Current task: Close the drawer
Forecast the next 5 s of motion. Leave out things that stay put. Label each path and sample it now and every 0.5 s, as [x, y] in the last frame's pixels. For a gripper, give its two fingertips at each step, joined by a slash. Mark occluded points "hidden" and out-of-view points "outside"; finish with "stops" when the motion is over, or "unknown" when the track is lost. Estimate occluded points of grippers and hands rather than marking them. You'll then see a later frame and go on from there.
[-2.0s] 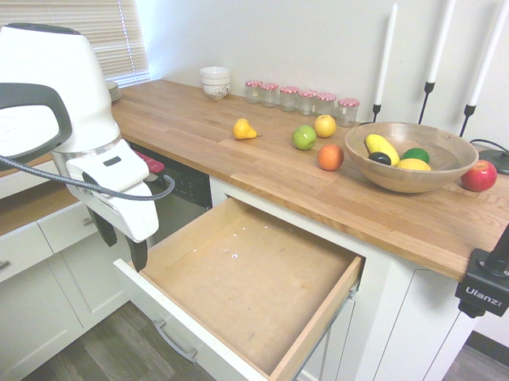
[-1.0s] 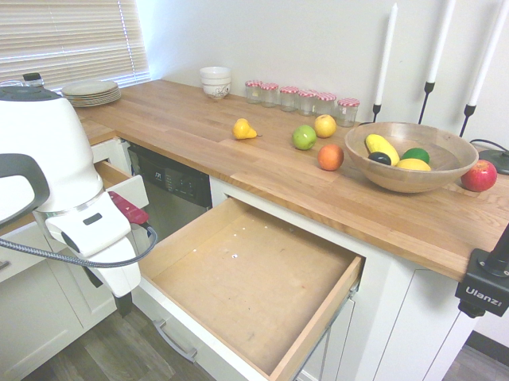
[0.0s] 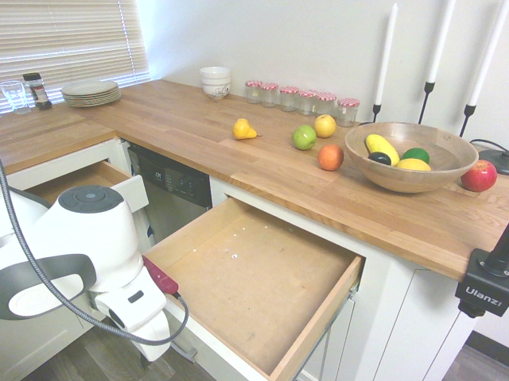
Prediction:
white wooden drawer with metal handle: [241, 292] [241, 292] [241, 292] [241, 292] [241, 292] [241, 292] [241, 292] [241, 292] [242, 291] [249, 287] [256, 282]
gripper: [149, 361]/[125, 333] outside/[128, 362] outside/[127, 372] outside/[137, 365] outside/[148, 362] [167, 378]/[154, 365] [160, 370]/[157, 368] [158, 366]/[158, 366] [170, 355]/[170, 355] [180, 340]/[180, 340] [195, 326]/[195, 326]

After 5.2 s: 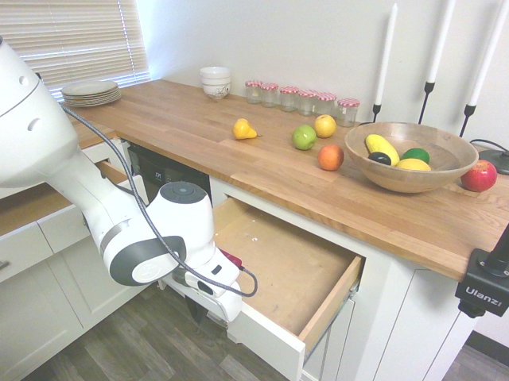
white wooden drawer with metal handle: [259, 280] [267, 273] [273, 267] [278, 261] [283, 255] [286, 251] stops
gripper: [201, 320]/[201, 320] [216, 303]/[216, 303] [233, 292]/[233, 292] [245, 276]/[245, 276] [256, 264]/[256, 264] [262, 258]/[262, 258] [260, 257]/[260, 257] [260, 257]/[260, 257] [255, 256]/[249, 253] [243, 274]/[224, 262] [218, 309]/[190, 290]

